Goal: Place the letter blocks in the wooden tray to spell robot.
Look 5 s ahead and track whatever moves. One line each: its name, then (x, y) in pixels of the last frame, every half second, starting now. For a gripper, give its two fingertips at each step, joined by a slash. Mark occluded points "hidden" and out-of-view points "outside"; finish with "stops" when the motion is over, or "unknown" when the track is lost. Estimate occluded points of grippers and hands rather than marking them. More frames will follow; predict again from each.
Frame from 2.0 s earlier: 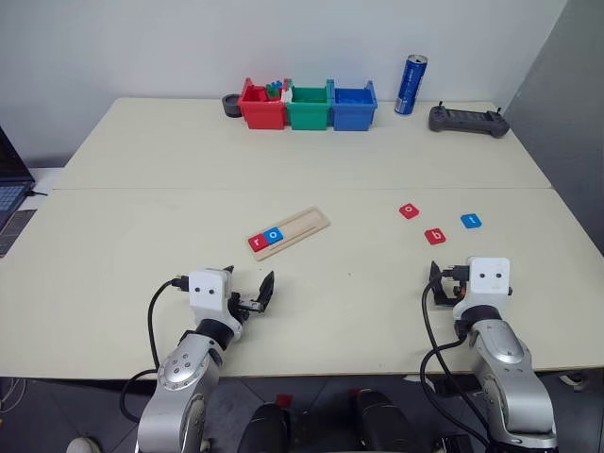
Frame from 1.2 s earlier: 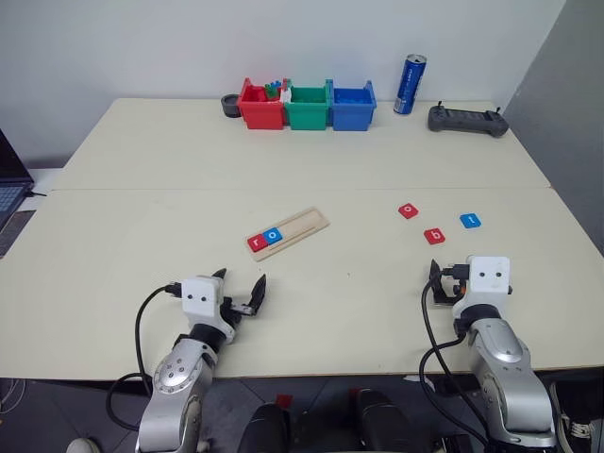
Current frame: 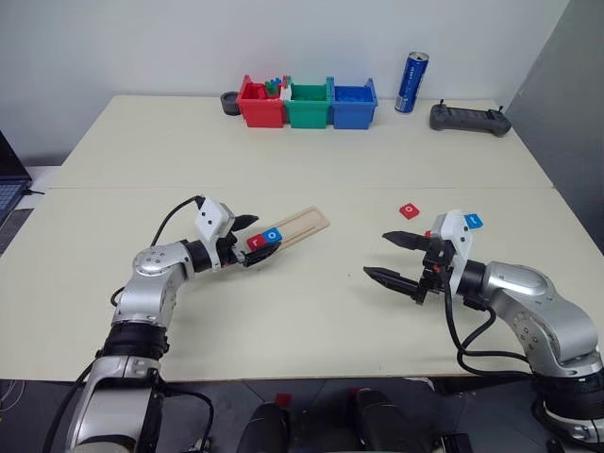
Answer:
wooden tray: (288, 233) (288, 233) (288, 233) (292, 234) (312, 248) (352, 281) (360, 284) stops
red letter r block: (258, 243) (258, 243) (258, 243) (262, 244) (280, 254) (315, 279) (322, 280) stops
blue letter o block: (273, 235) (273, 235) (273, 235) (277, 236) (295, 249) (333, 278) (341, 279) stops
left gripper: (259, 218)/(281, 243) (261, 226)/(278, 253) (261, 227)/(278, 255) (265, 230)/(282, 255) (285, 240)/(297, 268) (325, 265)/(327, 299) (332, 266)/(334, 300) (333, 266)/(334, 302) (330, 265)/(332, 303) (322, 260)/(324, 299) (308, 262)/(317, 302)
right gripper: (363, 268)/(382, 235) (361, 273)/(381, 240) (362, 271)/(383, 239) (365, 266)/(386, 235) (379, 273)/(399, 238) (406, 299)/(421, 257) (405, 297)/(421, 256) (404, 296)/(420, 255) (407, 295)/(423, 256) (410, 292)/(428, 254) (418, 277)/(445, 248)

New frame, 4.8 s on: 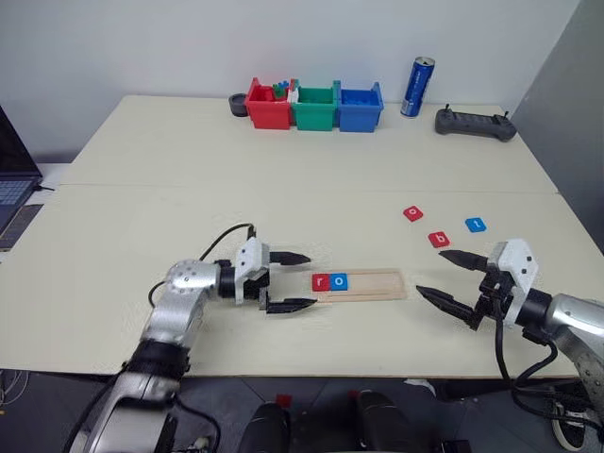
red letter b block: (440, 239) (440, 239) (440, 239) (440, 239) (441, 240) (442, 241) (449, 249) (447, 265) (444, 281) stops
left gripper: (311, 260)/(317, 300) (303, 265)/(316, 304) (295, 269)/(315, 307) (293, 270)/(314, 307) (293, 269)/(314, 306) (293, 268)/(314, 306) (292, 270)/(312, 308) (292, 271)/(312, 309) stops
right gripper: (415, 286)/(438, 253) (423, 263)/(456, 241) (427, 244)/(468, 232) (419, 238)/(459, 229) (424, 239)/(456, 232) (429, 241)/(454, 235) (438, 250)/(459, 246) (435, 266)/(458, 262) (431, 281)/(458, 277) (433, 294)/(452, 269) (439, 301)/(445, 262)

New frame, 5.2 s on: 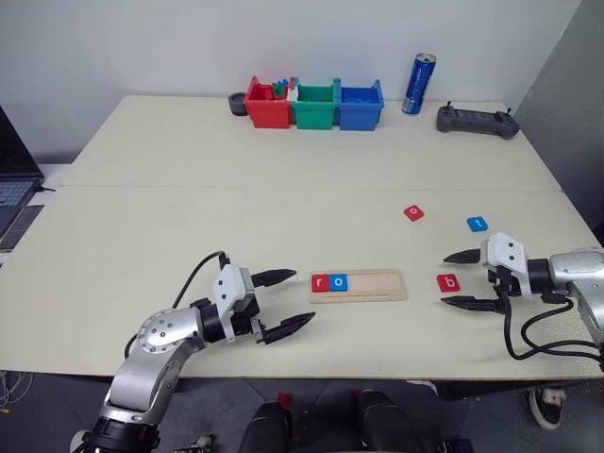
red letter b block: (447, 282) (447, 282) (447, 282) (447, 282) (447, 282) (447, 282) (434, 276) (390, 278) (367, 276) (361, 277) (361, 281)
right gripper: (441, 299)/(444, 260) (442, 303)/(444, 266) (443, 304)/(444, 268) (442, 302)/(444, 266) (439, 301)/(441, 265) (441, 299)/(442, 265) (433, 288)/(434, 266) (389, 288)/(390, 268) (366, 287)/(367, 267) (361, 288)/(361, 267) (363, 293)/(363, 266)

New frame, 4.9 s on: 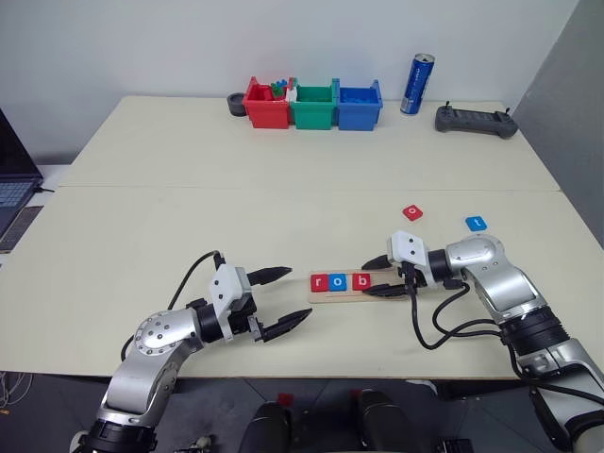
right gripper: (361, 292)/(361, 268) (370, 296)/(369, 259) (364, 294)/(364, 273) (359, 292)/(360, 288) (358, 288)/(359, 285) (359, 286)/(360, 282) (369, 288)/(370, 284) (376, 280)/(376, 277) (369, 281)/(370, 277) (366, 280)/(366, 277) (363, 280)/(363, 277)

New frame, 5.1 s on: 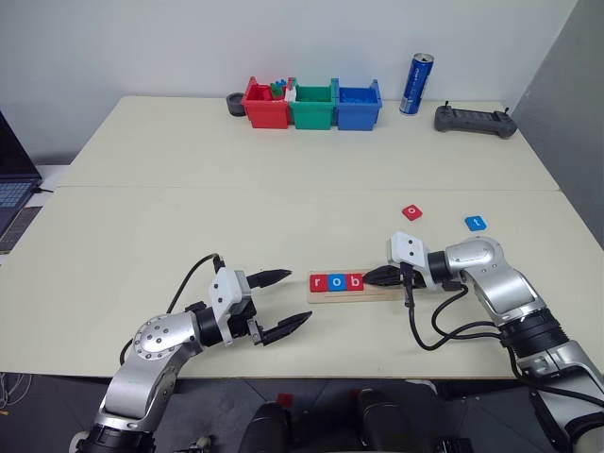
red letter o block: (412, 212) (412, 212) (412, 212) (412, 212) (412, 212) (412, 212) (412, 210) (428, 210) (440, 264) (430, 278) (428, 280)
right gripper: (362, 280)/(362, 277) (377, 269)/(378, 261) (388, 257)/(406, 223) (407, 210)/(438, 195) (399, 214)/(429, 194) (396, 217)/(422, 199) (404, 215)/(419, 204) (420, 215)/(435, 203) (431, 271)/(448, 259) (421, 284)/(438, 272) (422, 282)/(440, 260)

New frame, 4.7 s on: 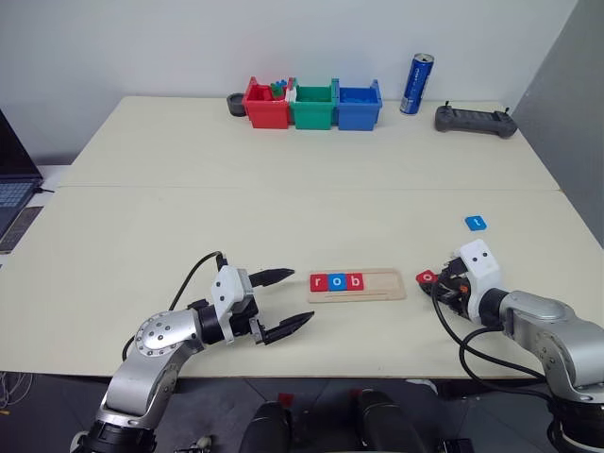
red letter o block: (428, 278) (428, 280) (428, 281) (428, 281) (427, 279) (402, 275) (377, 275) (375, 277) stops
right gripper: (419, 284)/(438, 272) (424, 281)/(442, 252) (426, 283)/(438, 250) (427, 288)/(429, 261) (427, 291)/(422, 271) (401, 286)/(398, 267) (376, 285)/(376, 265) (372, 287)/(372, 268) (370, 290)/(370, 269) (373, 292)/(372, 263) (407, 263)/(421, 232)

